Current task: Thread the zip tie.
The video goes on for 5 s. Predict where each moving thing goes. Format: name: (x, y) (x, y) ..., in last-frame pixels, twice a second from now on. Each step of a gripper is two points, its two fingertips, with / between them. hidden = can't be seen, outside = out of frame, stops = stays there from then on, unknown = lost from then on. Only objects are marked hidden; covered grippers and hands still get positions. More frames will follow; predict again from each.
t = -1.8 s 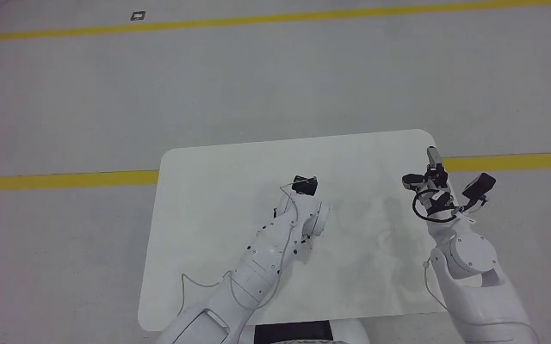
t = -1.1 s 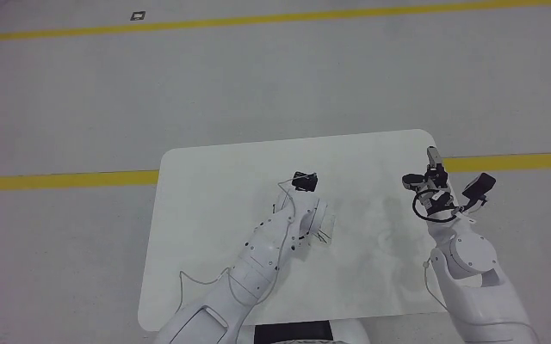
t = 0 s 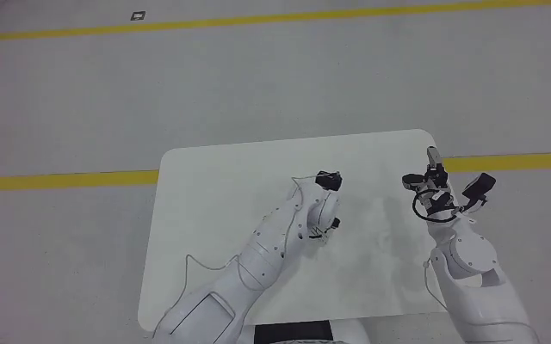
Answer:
robot's left gripper: (308, 211)/(335, 221) (303, 213)/(331, 225) (295, 211)/(322, 223) (296, 209)/(321, 220) (296, 212)/(317, 220) (295, 214)/(314, 222) (298, 212)/(316, 220) (301, 214)/(315, 220) (309, 213)/(309, 213) (305, 214)/(310, 216) (302, 213)/(315, 219)

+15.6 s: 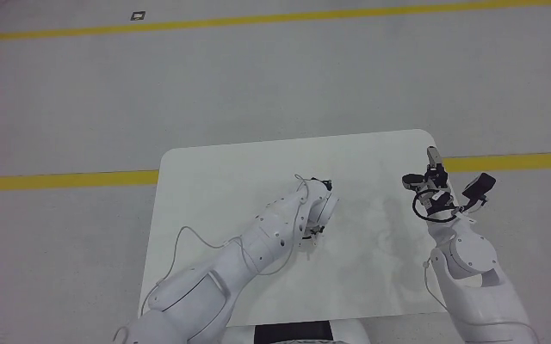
black zip tie: hidden hidden hidden hidden hidden (306, 220) (306, 220) (305, 219) (303, 216) (295, 195) (286, 169)
robot's left gripper: (296, 218)/(312, 227) (305, 221)/(305, 221) (308, 218)/(309, 218) (308, 217)/(308, 217) (306, 213)/(307, 213) (308, 207)/(309, 207) (301, 220)/(302, 220) (297, 216)/(297, 216) (295, 210)/(296, 210) (279, 174)/(279, 175) (276, 160)/(277, 160)

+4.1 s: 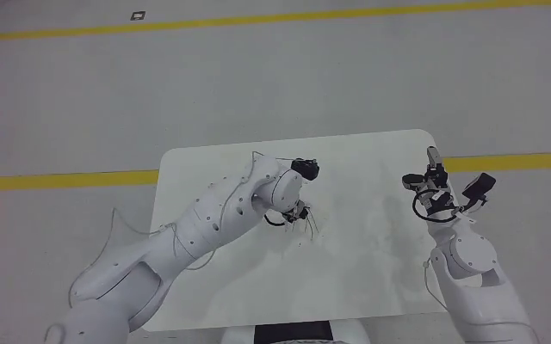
black zip tie: (303, 216) (294, 190) (284, 163) (273, 157) (257, 147) (260, 144) (268, 135) (271, 132) (271, 132) (274, 137) (282, 150)
robot's left gripper: (295, 210)/(296, 210) (277, 167)/(277, 167) (278, 162)/(279, 162) (267, 150)/(267, 151) (249, 142)/(250, 142) (253, 137)/(253, 138) (267, 125)/(268, 125) (268, 125)/(268, 126) (268, 125)/(268, 126) (268, 125)/(268, 126) (278, 142)/(278, 143)
robot's right gripper: (433, 144)/(408, 174) (433, 144)/(408, 174) (433, 144)/(408, 174) (433, 144)/(408, 174) (433, 144)/(408, 174) (433, 144)/(408, 174) (433, 144)/(408, 174) (433, 144)/(408, 174) (381, 142)/(361, 173) (347, 151)/(330, 186) (307, 154)/(300, 194)

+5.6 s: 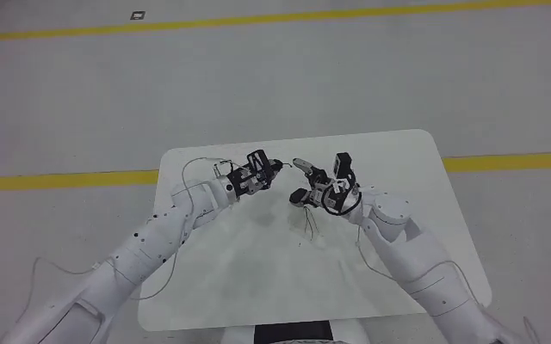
robot's left gripper: (280, 158)/(280, 158) (278, 161)/(279, 161) (278, 161)/(279, 161) (278, 161)/(279, 161) (278, 161)/(279, 161) (278, 161)/(279, 161) (278, 161)/(279, 161) (278, 161)/(279, 161) (278, 161)/(279, 161) (268, 143)/(283, 188) (259, 141)/(279, 189)
robot's right gripper: (295, 153)/(290, 192) (294, 152)/(289, 191) (296, 149)/(287, 178) (289, 157)/(285, 168) (289, 158)/(287, 165) (289, 162)/(289, 162) (290, 155)/(285, 170) (286, 160)/(284, 165) (285, 162)/(285, 162) (294, 160)/(294, 160) (296, 161)/(295, 162)

